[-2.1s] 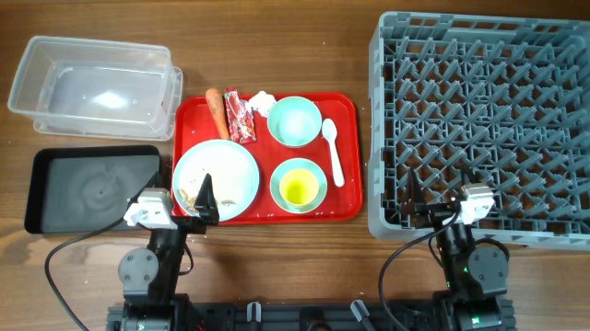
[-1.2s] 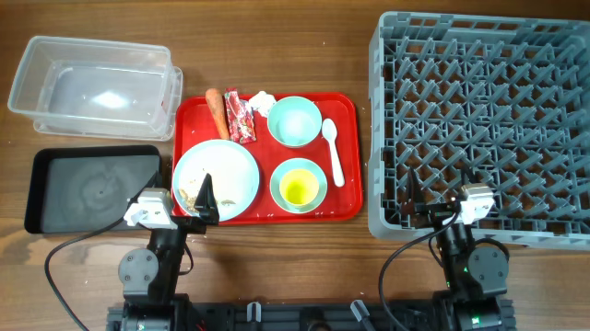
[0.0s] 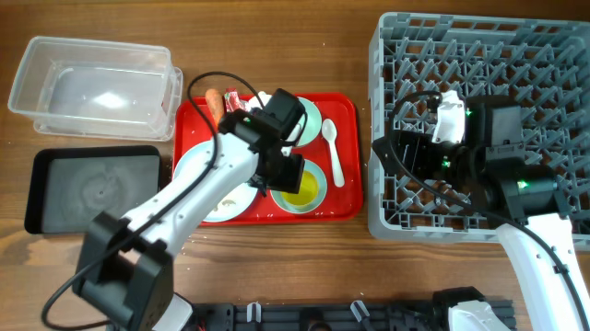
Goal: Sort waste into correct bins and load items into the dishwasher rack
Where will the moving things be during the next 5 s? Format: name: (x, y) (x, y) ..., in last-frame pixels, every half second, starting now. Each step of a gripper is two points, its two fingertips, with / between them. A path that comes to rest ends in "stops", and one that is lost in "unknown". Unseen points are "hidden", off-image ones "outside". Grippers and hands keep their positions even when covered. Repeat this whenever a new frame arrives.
yellow cup: (299, 187) (291, 150) (296, 138) (333, 147) (413, 159) (432, 183) stops
light blue bowl: (299, 186) (299, 186) (299, 186) (299, 186) (299, 186) (299, 186) (300, 189) (310, 185) hidden (469, 76) (449, 91)
mint green bowl: (294, 121) (294, 121) (294, 121) (294, 121) (294, 121) (294, 121) (294, 121) (294, 121) (294, 121) (294, 121) (310, 116)
left gripper: (275, 187)/(295, 191) (270, 147)/(272, 160) (272, 133)/(269, 154) (280, 134)/(277, 153) (280, 123)/(280, 128) (258, 124)/(262, 133) (180, 120)/(197, 144) (166, 106)/(187, 132) stops
right gripper: (383, 170)/(376, 142) (329, 160)/(340, 131) (301, 159)/(317, 124) (327, 165)/(340, 128) (405, 170)/(423, 153) (399, 178)/(423, 186) (329, 189)/(342, 188) (408, 150)/(418, 148) (494, 97)/(503, 93) (418, 101)/(430, 96) (323, 127)/(337, 121)

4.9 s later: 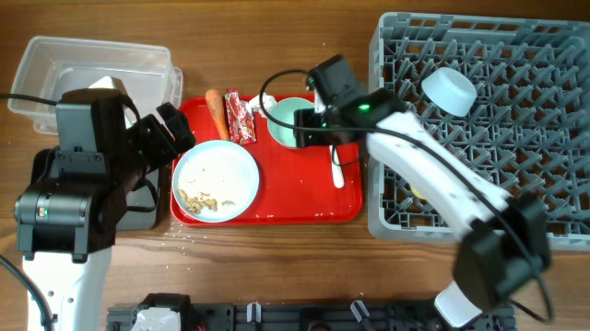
mint green bowl: (294, 121) (352, 100) (572, 115) (549, 120) (525, 124) (516, 126) stops
white plastic spoon: (333, 152) (333, 152) (333, 152) (333, 152) (333, 152) (333, 152) (343, 133) (379, 133) (387, 134) stops
right gripper: (307, 134)/(324, 129) (367, 108)/(374, 101) (556, 97)/(565, 93) (477, 110)/(481, 96) (398, 123)/(398, 98) (336, 148)/(348, 139) (339, 134)/(348, 134) (362, 123)/(377, 121) (333, 171)/(362, 143) (366, 178)/(410, 152) (398, 174)/(448, 157)

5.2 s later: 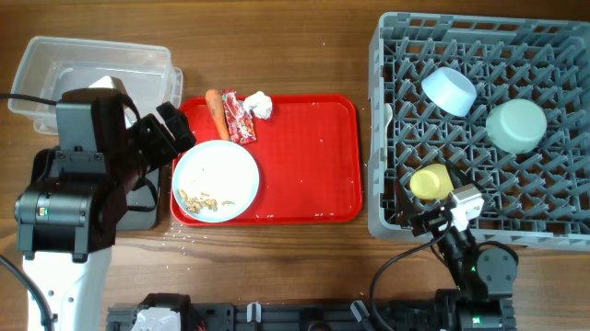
crumpled white tissue: (258, 105) (258, 105) (258, 105) (259, 109) (259, 116) (97, 97) (97, 97) hidden hidden hidden (95, 97)
red snack wrapper: (239, 117) (239, 117) (239, 117) (239, 117) (239, 117) (239, 117) (239, 117) (188, 112) (136, 105) (136, 102) (133, 99)
left gripper: (167, 104)/(187, 131) (167, 104)/(187, 131) (185, 88)/(203, 117) (225, 84)/(244, 104) (183, 88)/(206, 90) (172, 79)/(199, 80) (224, 108)/(248, 113) (182, 116)/(198, 122) (130, 111)/(144, 114) (126, 110)/(147, 106) (199, 126)/(219, 107)
right gripper: (396, 179)/(447, 162) (474, 166)/(522, 177) (488, 166)/(534, 188) stops

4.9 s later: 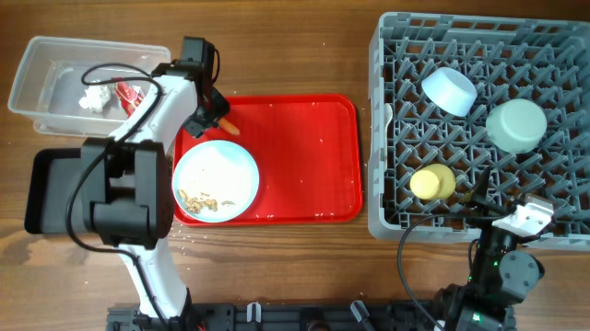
orange carrot: (214, 116) (212, 102) (129, 174) (123, 165) stops
light blue plate: (216, 181) (212, 176) (212, 176) (212, 176) (212, 176) (206, 174) (182, 165) (150, 151) (193, 120) (298, 83) (365, 92)
rice and peanut scraps: (208, 189) (204, 183) (204, 182) (204, 182) (203, 182) (197, 182) (174, 173) (146, 186) (132, 194) stops
left gripper: (198, 131)/(219, 110) (202, 113)/(217, 98) (132, 177)/(143, 163) (211, 156)/(237, 151) (249, 169)/(274, 175) (244, 169)/(259, 173) (218, 156)/(228, 159) (155, 134)/(159, 139) (183, 106)/(185, 114) (285, 81)/(289, 91) (269, 79)/(279, 98)

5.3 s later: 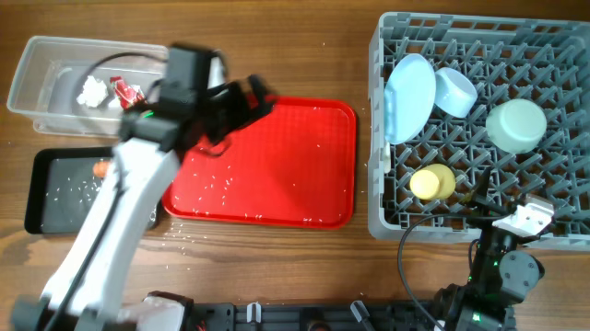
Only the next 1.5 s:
left gripper: (258, 78)/(273, 103) (172, 136)/(213, 135) (156, 171)/(207, 171) (159, 173)/(211, 175)

